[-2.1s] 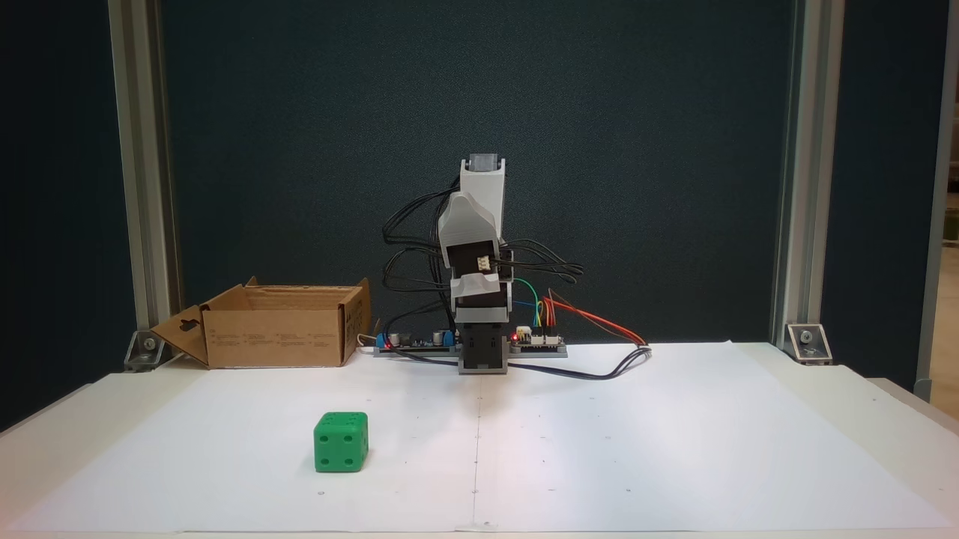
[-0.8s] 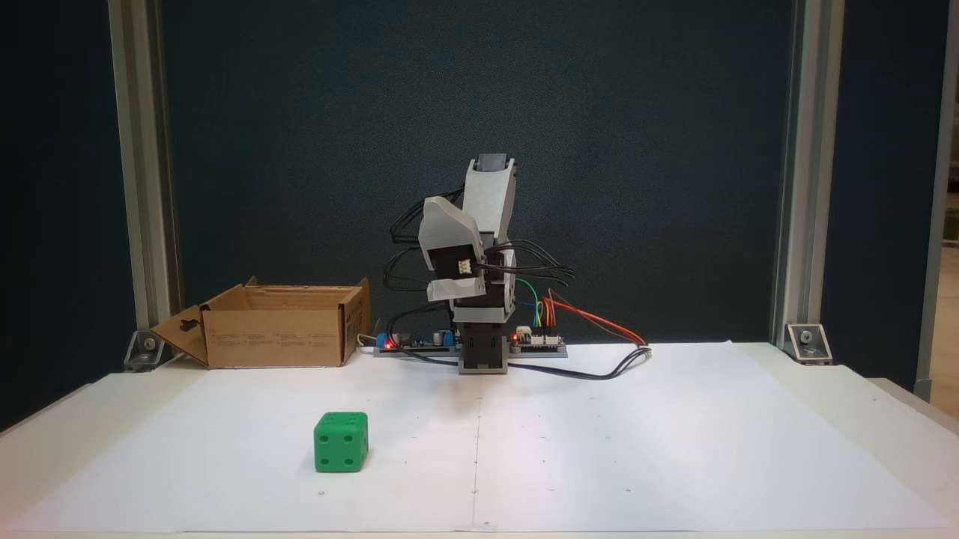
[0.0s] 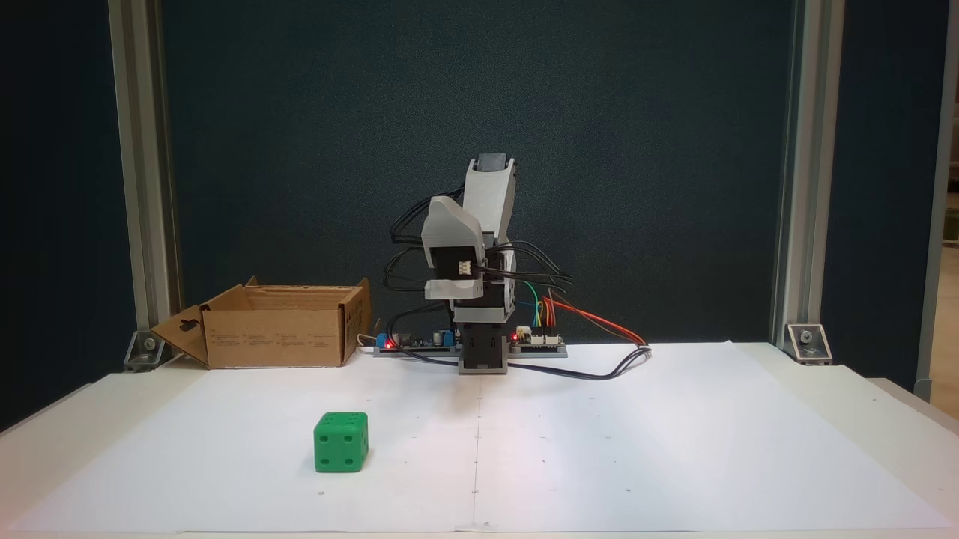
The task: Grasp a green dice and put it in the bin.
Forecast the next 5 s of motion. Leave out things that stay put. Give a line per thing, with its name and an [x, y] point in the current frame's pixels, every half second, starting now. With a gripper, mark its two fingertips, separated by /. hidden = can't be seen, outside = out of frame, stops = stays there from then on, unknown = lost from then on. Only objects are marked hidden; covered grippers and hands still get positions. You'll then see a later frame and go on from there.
gripper: [447, 216]/[449, 279] [439, 279]/[448, 336] [382, 212]/[406, 268] [362, 306]/[386, 301] [362, 351]/[380, 328] [346, 362]/[365, 341] [330, 383]/[354, 362] [326, 419]/[351, 392] [324, 445]/[348, 415] [327, 459]/[350, 426] [328, 474]/[351, 438]

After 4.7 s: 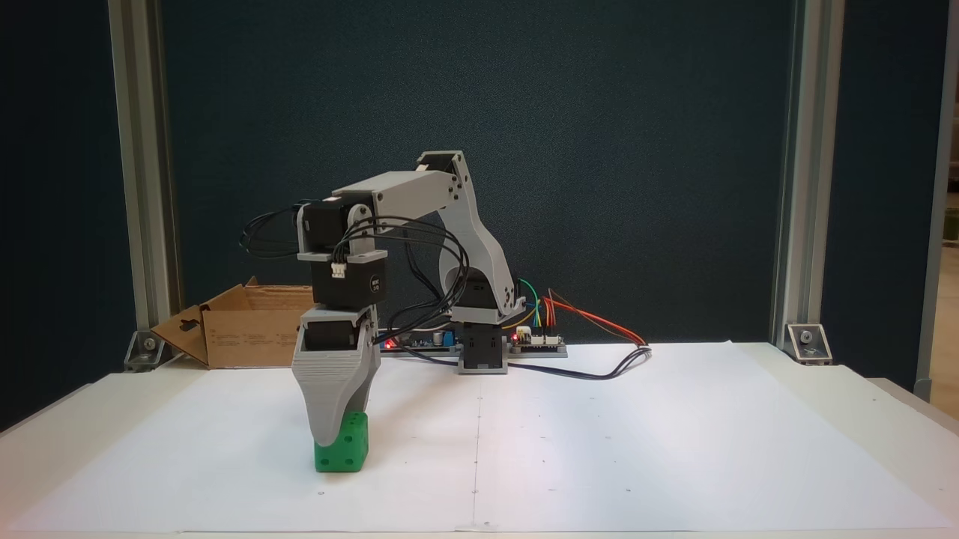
green dice: [340, 442] [340, 442] [340, 442] [340, 442] [343, 439] [399, 271] [340, 268] [294, 266] hidden hidden hidden
gripper: [328, 464]/[351, 429] [329, 478]/[352, 441] [321, 494]/[344, 458] [324, 492]/[344, 462] [330, 484]/[342, 466] [385, 319]/[395, 316] [248, 259]/[274, 268] [268, 282]/[291, 287] [214, 251]/[264, 270] [295, 158]/[332, 213] [486, 198]/[488, 261]

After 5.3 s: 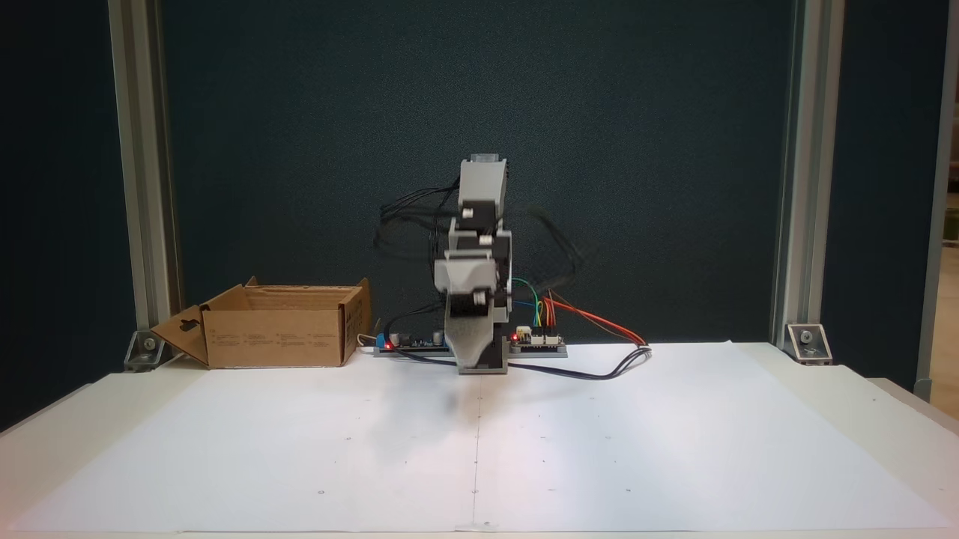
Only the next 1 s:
gripper: [468, 292]/[472, 344] [471, 290]/[474, 349] [473, 198]/[474, 261]

